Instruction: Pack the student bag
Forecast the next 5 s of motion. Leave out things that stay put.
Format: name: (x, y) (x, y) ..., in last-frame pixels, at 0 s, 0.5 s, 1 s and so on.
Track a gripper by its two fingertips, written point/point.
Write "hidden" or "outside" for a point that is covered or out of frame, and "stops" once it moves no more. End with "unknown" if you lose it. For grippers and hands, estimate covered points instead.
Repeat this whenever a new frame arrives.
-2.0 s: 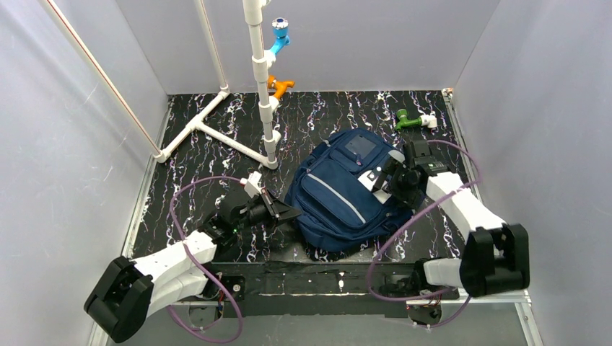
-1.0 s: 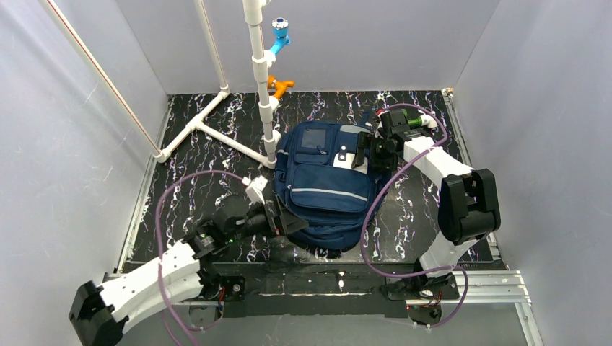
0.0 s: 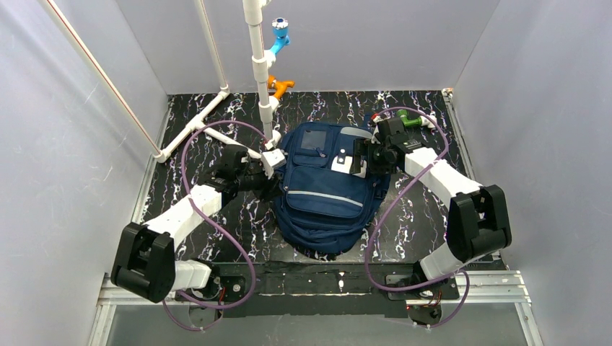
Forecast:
left gripper: (283, 184)/(281, 192) (285, 185)/(283, 193) (294, 193)/(290, 203) (294, 197)/(287, 207) (293, 195)/(288, 203) (294, 197)/(289, 204) (294, 199)/(290, 205) (294, 201)/(290, 206) (293, 202)/(289, 208) (291, 208)/(286, 214) (291, 212)/(286, 219)
right gripper: (357, 149)/(353, 173) (356, 150)/(353, 174) (356, 149)/(352, 173) (356, 149)/(352, 172) (357, 150)/(353, 173) (363, 154)/(358, 177) (369, 158)/(363, 181) (372, 173)/(367, 194) (373, 193)/(370, 210) (364, 203)/(366, 211) (360, 200)/(363, 206)

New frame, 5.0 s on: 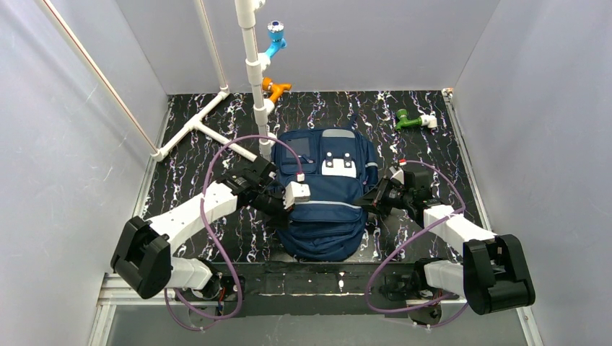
left gripper: (291, 211)/(286, 219) (302, 220)/(296, 229) (320, 216)/(313, 237) (309, 195)/(308, 220) (286, 198)/(281, 203) (290, 198)/(284, 204) (289, 199)/(283, 205) (286, 203)/(281, 209) (290, 206)/(283, 211) (293, 204)/(287, 211) (295, 201)/(289, 210)
right gripper: (360, 200)/(363, 206) (361, 197)/(366, 204) (371, 179)/(370, 194) (358, 169)/(358, 191) (289, 231)/(294, 246) (281, 246)/(285, 256) (276, 248)/(280, 259) (278, 246)/(284, 256) (291, 239)/(298, 251) (296, 235)/(303, 248) (298, 232)/(305, 245)

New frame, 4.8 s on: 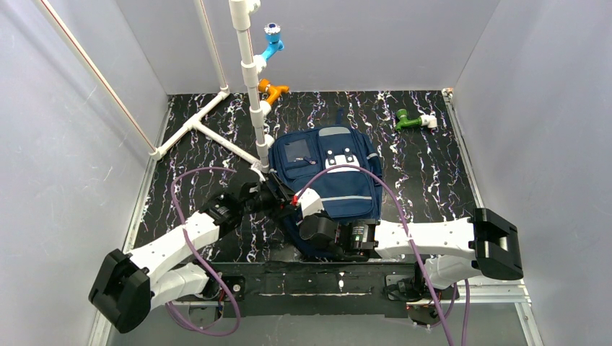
navy blue backpack: (325, 191) (325, 191) (324, 193) (320, 199) (316, 205) (314, 207) stops
left gripper: (295, 200)/(290, 209) (293, 203)/(288, 211) (293, 206)/(288, 211) (290, 207)/(286, 212) (284, 207)/(280, 211) (282, 204)/(279, 209) (277, 200)/(274, 207) (306, 220)/(296, 228) (322, 229)/(308, 239) (322, 229)/(308, 238) (320, 224)/(309, 232)
right gripper: (298, 232)/(305, 246) (298, 232)/(304, 245) (302, 229)/(308, 240) (322, 225)/(326, 233) (336, 224)/(340, 231) (332, 226)/(337, 234) stops

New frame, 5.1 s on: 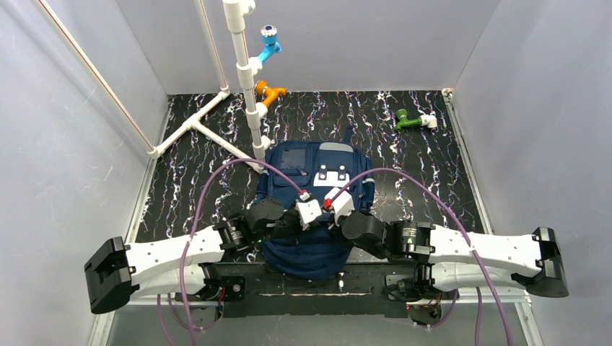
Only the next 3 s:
navy blue backpack: (312, 208) (309, 209) (306, 207) (310, 199) (315, 189) stops
left gripper: (320, 223)/(309, 230) (303, 222)/(293, 231) (296, 221)/(286, 231) (316, 211)/(308, 221) (322, 194)/(317, 206) (275, 174)/(285, 190) (228, 154)/(252, 173)
right gripper: (330, 226)/(334, 233) (342, 225)/(346, 232) (332, 210)/(336, 218) (341, 199)/(348, 211) (354, 182)/(359, 199) (367, 165)/(370, 183) (379, 148)/(380, 167)

